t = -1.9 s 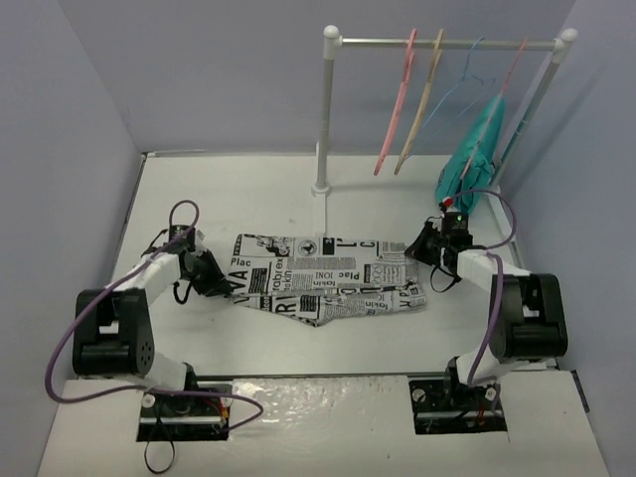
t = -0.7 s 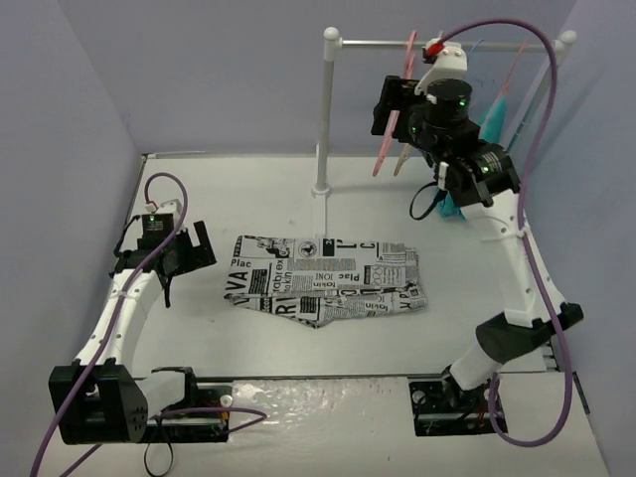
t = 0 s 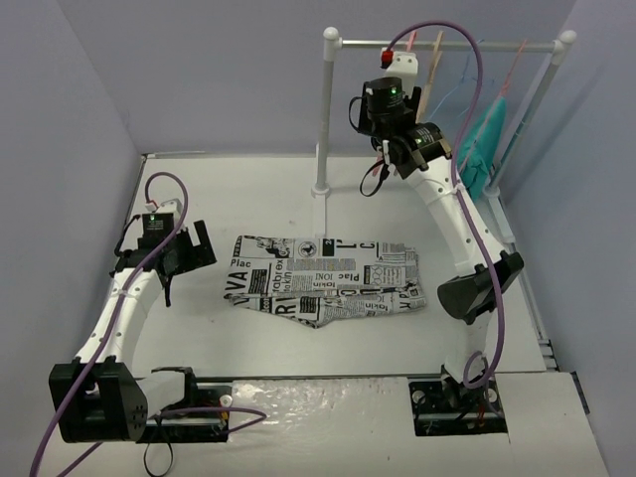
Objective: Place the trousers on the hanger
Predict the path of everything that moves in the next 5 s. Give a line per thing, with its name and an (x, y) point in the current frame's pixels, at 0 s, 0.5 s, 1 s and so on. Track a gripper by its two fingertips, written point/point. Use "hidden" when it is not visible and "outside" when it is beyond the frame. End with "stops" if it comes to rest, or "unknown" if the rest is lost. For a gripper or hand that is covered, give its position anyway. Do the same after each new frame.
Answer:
newspaper-print trousers: (324, 279) (324, 279) (324, 279) (324, 279) (324, 279) (325, 279) (346, 280) (363, 283) stops
thick pink plastic hanger: (397, 105) (397, 106) (396, 106) (397, 109) (390, 152) (368, 213) (347, 241) (340, 247) (330, 257) (327, 264) (325, 266)
robot's left gripper: (182, 267)/(213, 258) (183, 267)/(214, 258) (184, 267)/(215, 258) (184, 267)/(215, 258) (189, 271)/(220, 262) (243, 277)/(272, 274) (280, 281)/(306, 273) (275, 293)/(302, 285) (252, 281)/(269, 276) (269, 279)/(274, 278) (275, 281)/(275, 281)
robot's right gripper: (373, 115)/(394, 117) (387, 116)/(392, 117) (389, 119)/(390, 119) (392, 108)/(392, 108) (393, 153)/(393, 153) (381, 223)/(381, 223) (351, 251)/(351, 251) (348, 255)/(348, 255) (335, 272)/(335, 272) (331, 279)/(332, 279) (330, 284)/(330, 284)

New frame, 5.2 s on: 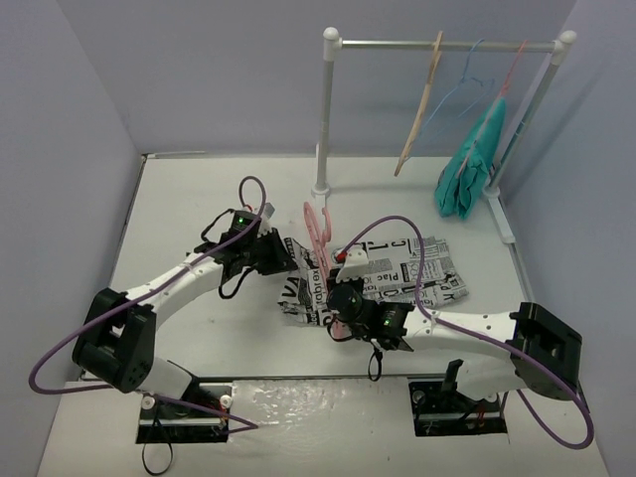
robot's left gripper: (297, 267)/(297, 267) (326, 266)/(326, 266) (334, 270)/(342, 268) (322, 267)/(337, 267) (322, 269)/(327, 270) (338, 273)/(343, 273) (337, 272)/(346, 270) (324, 269)/(333, 269) (318, 268)/(323, 269) (321, 293)/(325, 294) (329, 294)/(335, 295)
robot's right gripper: (328, 284)/(328, 284) (327, 288)/(327, 288) (336, 289)/(336, 289) (339, 293)/(339, 293) (337, 294)/(337, 294) (336, 294)/(336, 294) (338, 292)/(339, 292) (335, 294)/(336, 294) stops

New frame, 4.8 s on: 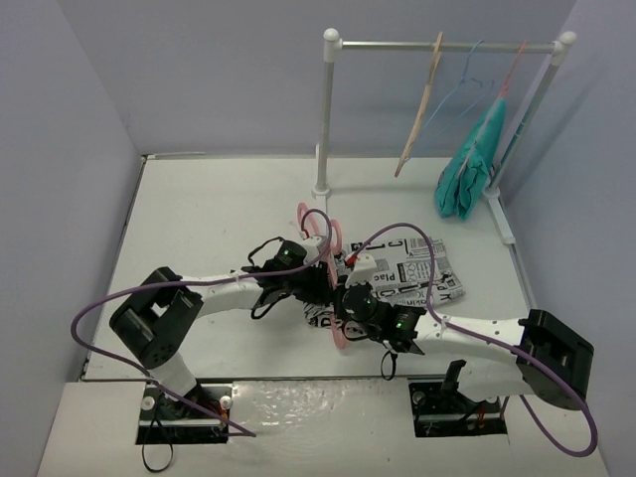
robot's left gripper: (330, 296)/(334, 297) (312, 280)/(325, 284) (298, 252)/(315, 265) (312, 242)/(325, 262) (318, 240)/(330, 259) (324, 243)/(332, 259) (330, 250)/(332, 253) (329, 248)/(330, 250) (327, 252)/(328, 254) (325, 255)/(326, 258) (324, 256)/(325, 258)
robot's right gripper: (331, 295)/(332, 295) (332, 294)/(332, 294) (331, 295)/(331, 295) (328, 296)/(328, 296) (327, 296)/(328, 296) (327, 296)/(328, 296) (328, 295)/(328, 295) (320, 300)/(333, 296) (345, 274)/(355, 273) (326, 275)/(343, 276) (323, 280)/(327, 280)

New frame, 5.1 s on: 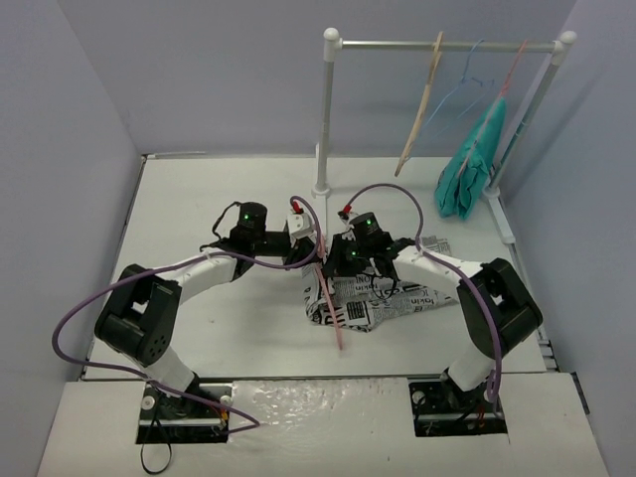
newspaper-print trousers: (380, 280) (364, 271) (345, 263) (340, 260) (337, 258) (335, 256) (332, 253) (331, 259) (330, 264) (330, 270) (327, 261)
thick pink plastic hanger: (321, 275) (309, 259) (301, 253) (298, 258) (296, 263) (296, 267) (295, 269) (290, 274) (289, 271) (292, 276) (286, 277)
beige wooden hanger: (421, 103) (437, 97) (463, 100) (464, 102) (463, 103) stops
thin blue wire hanger: (452, 100) (458, 99) (477, 102) (477, 102) (475, 102) (475, 103) stops
robot's left gripper: (323, 255)/(324, 258) (312, 238)/(313, 241) (303, 228)/(304, 231) (296, 241)/(296, 244) (296, 242)/(296, 246) (297, 245)/(297, 248) (296, 246)/(296, 249) (291, 247)/(291, 250) (286, 245)/(286, 248) stops
robot's right gripper: (321, 274)/(321, 274) (306, 243)/(307, 243) (299, 230)/(299, 230) (297, 231)/(297, 231) (297, 220)/(297, 220) (305, 213)/(305, 213) (319, 204)/(320, 204) (352, 235)/(352, 235) (365, 250)/(365, 250) (365, 264)/(366, 264) (361, 246)/(361, 246)

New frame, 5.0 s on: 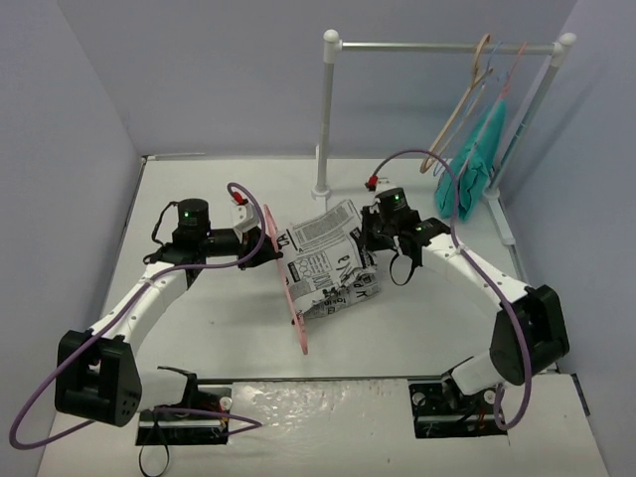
newspaper-print trousers: (327, 261) (329, 249) (326, 247) (322, 261) (297, 250) (272, 224) (276, 219) (289, 221) (296, 230) (322, 241) (354, 218)
thick pink plastic hanger: (286, 277) (287, 274) (286, 276) (282, 270) (288, 244) (289, 195) (292, 194) (309, 200) (318, 203) (338, 202) (370, 186)
robot's left gripper: (283, 249)/(284, 251) (284, 249)/(284, 252) (284, 251)/(285, 254) (278, 244)/(279, 246) (287, 210)/(288, 214) (282, 155)/(285, 158) (286, 166)/(289, 168) (300, 163)/(302, 166) (309, 167)/(311, 170) (294, 153)/(318, 172) (263, 171)/(293, 188)
robot's right gripper: (360, 239)/(360, 239) (349, 204)/(349, 204) (348, 201)/(348, 201) (366, 258)/(366, 258) (340, 259)/(353, 257) (336, 198)/(362, 190) (342, 197)/(367, 179) (308, 218)/(325, 203) (318, 208)/(318, 208) (341, 211)/(341, 211) (377, 187)/(377, 187)

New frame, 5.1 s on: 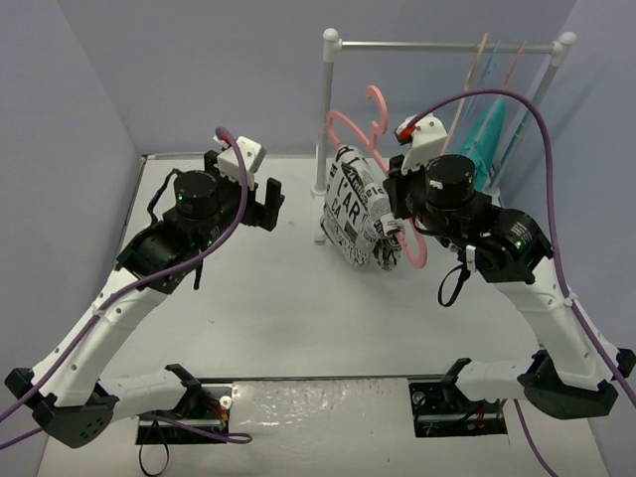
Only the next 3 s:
newspaper-print trousers: (361, 209) (383, 170) (370, 148) (374, 148) (372, 151) (373, 150) (367, 155)
thick pink plastic hanger: (379, 180) (404, 135) (390, 107) (383, 108) (380, 109) stops
robot's left gripper: (249, 179)/(283, 195) (201, 242)/(239, 248) (184, 266)/(222, 267) (189, 264)/(227, 265) (186, 253)/(225, 253) (155, 245)/(199, 243) (154, 275)/(196, 273)
robot's right gripper: (384, 180)/(385, 180) (403, 136)/(404, 136) (392, 107)/(392, 107) (383, 109)/(384, 109) (378, 114)/(419, 112) (465, 185)/(513, 192) (487, 244)/(533, 257)

